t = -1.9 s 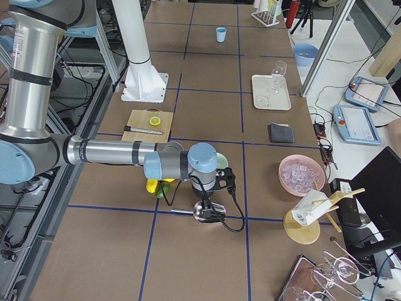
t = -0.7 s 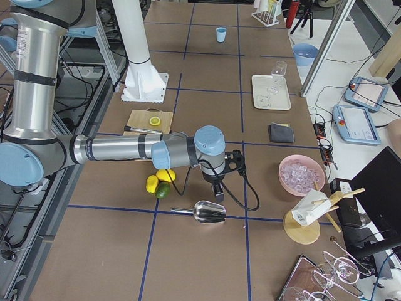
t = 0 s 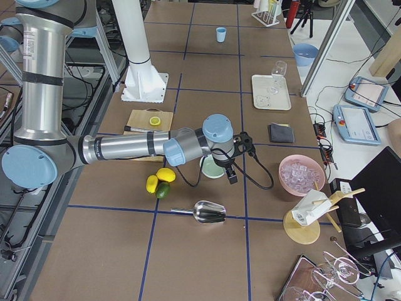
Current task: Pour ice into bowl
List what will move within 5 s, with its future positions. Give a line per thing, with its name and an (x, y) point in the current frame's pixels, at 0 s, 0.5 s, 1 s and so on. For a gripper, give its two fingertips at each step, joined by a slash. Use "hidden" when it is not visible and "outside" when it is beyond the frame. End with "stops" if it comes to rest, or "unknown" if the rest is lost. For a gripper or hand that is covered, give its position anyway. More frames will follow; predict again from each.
light green bowl: (214, 166) (214, 166) (214, 166) (215, 157) (218, 140) (221, 123) (220, 91) (220, 61) (219, 63) stops
robot's right gripper: (222, 159)/(232, 177) (217, 164)/(227, 180) (216, 168)/(225, 183) (218, 168)/(225, 178) (225, 169)/(225, 170) (227, 130)/(228, 131) (225, 82)/(225, 83) (221, 67)/(221, 68) (218, 69)/(218, 70) (217, 68)/(217, 70) (224, 57)/(224, 66)

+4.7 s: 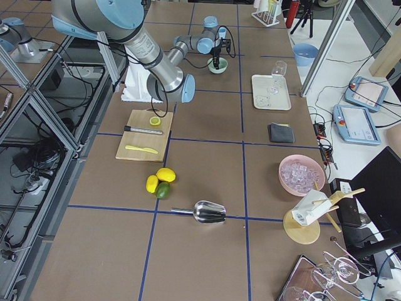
robot's left gripper: outside outside outside outside outside outside (230, 7)/(227, 12) (221, 21)/(220, 26) (217, 25)/(215, 31) (215, 27)/(214, 33) (216, 30)/(215, 36)
robot's right gripper: (218, 64)/(218, 69) (232, 57)/(233, 68) (250, 80)/(256, 92) (260, 125)/(271, 138) (242, 174)/(254, 192) (224, 185)/(233, 205) (221, 184)/(229, 204) stops

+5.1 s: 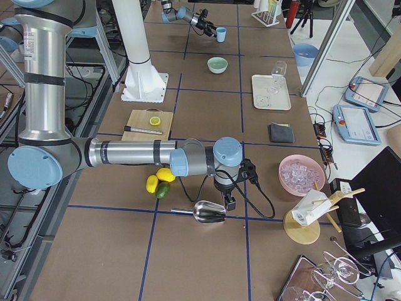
light blue cup: (221, 34) (221, 34) (222, 34) (222, 34) (222, 34) (223, 34) (223, 34) (225, 36) (226, 39) (225, 42) (224, 46)
robot's left gripper: (216, 31)/(215, 38) (218, 31)/(217, 37) (222, 32)/(222, 38) (222, 33)/(222, 39) (223, 35)/(223, 41) (224, 37)/(224, 41) (225, 35)/(224, 40) (229, 33)/(226, 40) (232, 37)/(228, 46) (232, 39)/(228, 48) (230, 44)/(226, 53)
robot's right gripper: (220, 186)/(228, 206) (220, 186)/(228, 206) (220, 186)/(228, 206) (220, 186)/(228, 206) (220, 186)/(228, 206) (221, 186)/(228, 206) (220, 186)/(228, 207) (219, 188)/(226, 209) (216, 191)/(222, 212) (214, 193)/(221, 214) (214, 193)/(220, 215)

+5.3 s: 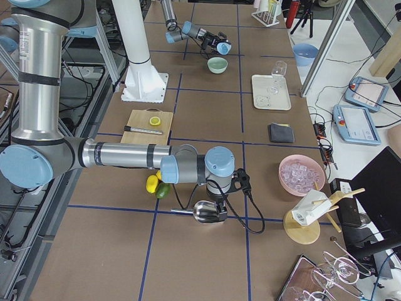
light blue cup: (224, 48) (224, 47) (225, 47) (225, 46) (225, 46) (224, 44) (224, 42) (223, 41) (223, 39) (222, 38) (222, 35)
robot's left gripper: (230, 45)/(226, 53) (231, 44)/(227, 52) (231, 44)/(228, 50) (230, 43)/(228, 48) (230, 44)/(228, 48) (230, 43)/(228, 48) (229, 37)/(227, 45) (229, 38)/(225, 48) (228, 40)/(224, 48) (225, 38)/(223, 43) (222, 34)/(222, 38)

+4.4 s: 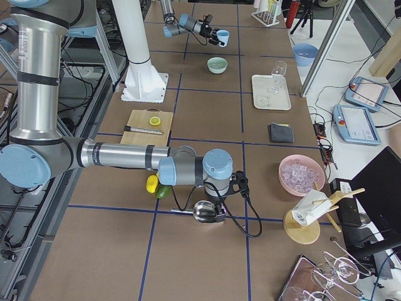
robot's left gripper: (226, 38)/(223, 43) (222, 34)/(222, 38) (221, 34)/(221, 38) (221, 34)/(221, 39) (220, 33)/(221, 39) (222, 28)/(222, 34) (229, 15)/(227, 22) outside/(231, 7) outside/(227, 0) outside outside
robot's right gripper: (213, 195)/(218, 217) (213, 195)/(219, 216) (214, 194)/(219, 216) (214, 194)/(220, 216) (214, 194)/(219, 216) (214, 194)/(219, 216) (215, 191)/(221, 213) (221, 177)/(228, 198) (228, 155)/(239, 174) (234, 123)/(246, 138) (232, 90)/(240, 104)

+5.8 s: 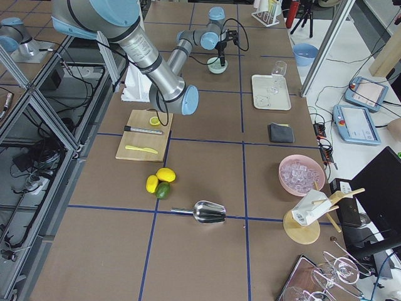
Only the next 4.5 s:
light green bowl: (217, 65) (217, 65) (217, 65) (217, 65) (220, 69) (227, 75) (225, 98) (220, 126) (216, 142) (213, 157)
robot's right gripper: (221, 56)/(223, 66) (218, 63)/(219, 71) (217, 69)/(217, 75) (216, 72)/(216, 73) (221, 67)/(221, 67) (230, 76)/(230, 76) (232, 108)/(233, 108) (223, 142)/(223, 142) (218, 162)/(218, 163) (221, 162)/(223, 166)

